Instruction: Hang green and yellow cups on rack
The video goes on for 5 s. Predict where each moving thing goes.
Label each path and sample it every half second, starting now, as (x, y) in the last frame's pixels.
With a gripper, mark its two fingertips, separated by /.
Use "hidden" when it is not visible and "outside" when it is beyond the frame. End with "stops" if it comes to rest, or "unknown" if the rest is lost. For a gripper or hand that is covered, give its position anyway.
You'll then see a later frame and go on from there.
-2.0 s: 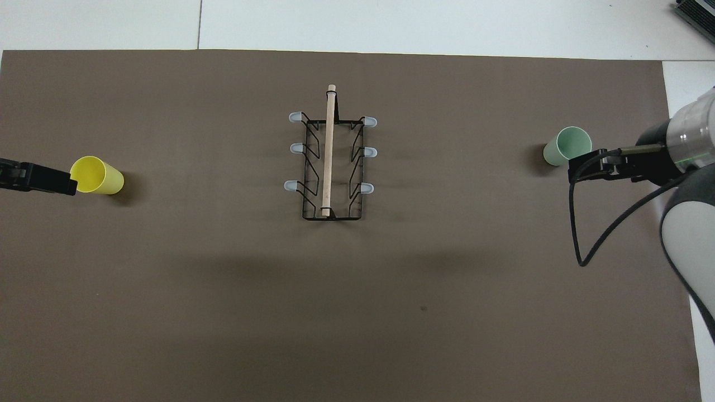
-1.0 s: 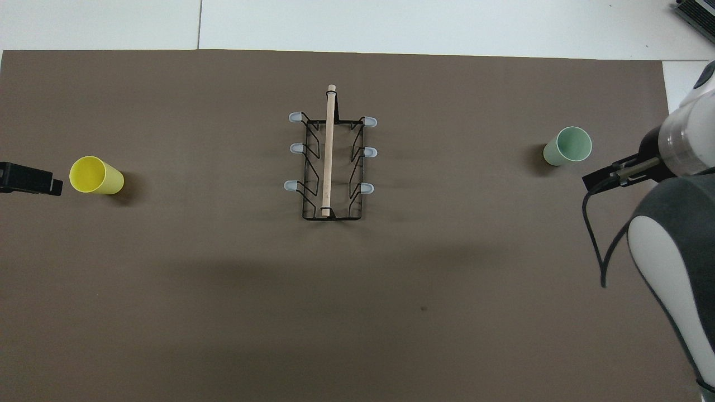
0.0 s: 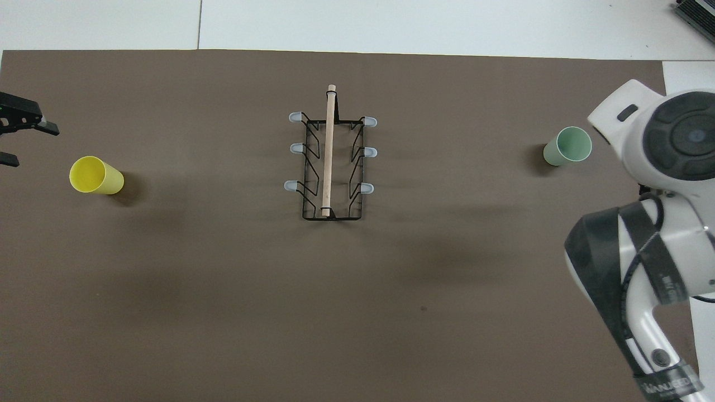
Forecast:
yellow cup: (96, 175) (96, 175) (96, 175) (96, 175) (96, 175) (96, 175) (97, 175) (100, 172) (100, 161) (95, 143) (114, 131)
green cup: (567, 146) hidden (567, 146) (567, 146) (567, 146) (570, 146) (578, 145) (581, 148) (578, 151) (566, 156) (543, 156)
robot's left gripper: (51, 130)/(15, 160) (37, 116)/(19, 157) (32, 119)/(20, 160) (46, 127)/(38, 169) (50, 125)/(54, 168) (64, 147)/(72, 186) (82, 157)/(90, 195) (97, 148)/(107, 185) (108, 152)/(116, 179) (93, 130)/(101, 159) (115, 115)/(115, 148)
robot's right gripper: (654, 129)/(650, 185) (579, 127)/(594, 171) (551, 138)/(565, 176) (530, 143)/(541, 180) (529, 141)/(544, 175) (552, 131)/(570, 165) (570, 130)/(586, 161) (572, 132)/(583, 155) (575, 134)/(581, 159) (560, 140)/(558, 168) (537, 142)/(528, 171)

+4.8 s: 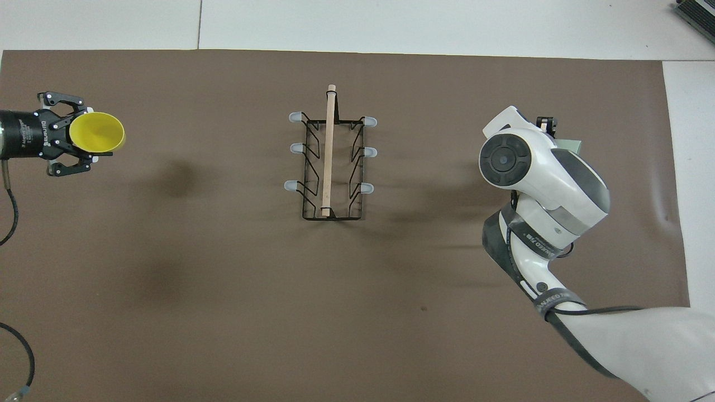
yellow cup: (97, 132) (138, 130) (176, 125) (209, 121) (231, 129) (246, 145) (264, 165) (273, 175) (285, 183) (292, 188) (293, 189)
green cup: (561, 156) (519, 156) (482, 152) (457, 147) (423, 156) (391, 171) (375, 180) (368, 184) (362, 187) stops
robot's left gripper: (105, 117)/(108, 150) (140, 114)/(133, 147) (171, 102)/(155, 131) (205, 92)/(182, 116) (231, 109)/(206, 132) (261, 132)/(236, 152) (277, 155)/(250, 175) (284, 160)/(257, 180) (297, 163)/(265, 187) (304, 161)/(263, 188) (273, 144)/(224, 160)
robot's right gripper: (551, 139)/(546, 167) (511, 137)/(498, 166) (479, 139)/(462, 166) (448, 129)/(436, 161) (413, 135)/(395, 166) (383, 152)/(363, 179) (364, 162)/(345, 188) (362, 165)/(343, 189) (355, 169)/(337, 193) (351, 171)/(334, 194) (362, 169)/(337, 202)

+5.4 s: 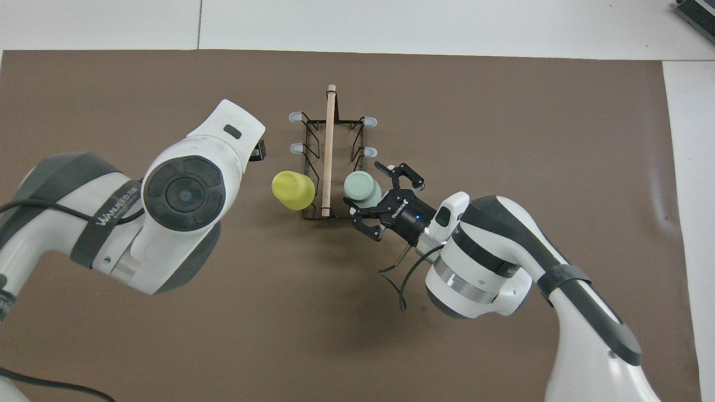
robot's left gripper: (245, 145)/(194, 154) (206, 144)/(155, 146) (177, 149)/(125, 148) (142, 155)/(88, 150) (112, 161)/(55, 155) (96, 170)/(37, 164) (78, 176)/(19, 169) (64, 182)/(4, 174) (57, 196)/outside stops
robot's right gripper: (374, 165)/(346, 198) (386, 163)/(354, 196) (408, 137)/(376, 177) (433, 114)/(406, 159) (460, 112)/(444, 163) (483, 132)/(470, 181) (531, 155)/(509, 195) (576, 174)/(540, 204) (600, 193)/(551, 209) (633, 185)/(580, 198) (628, 186)/(574, 191)

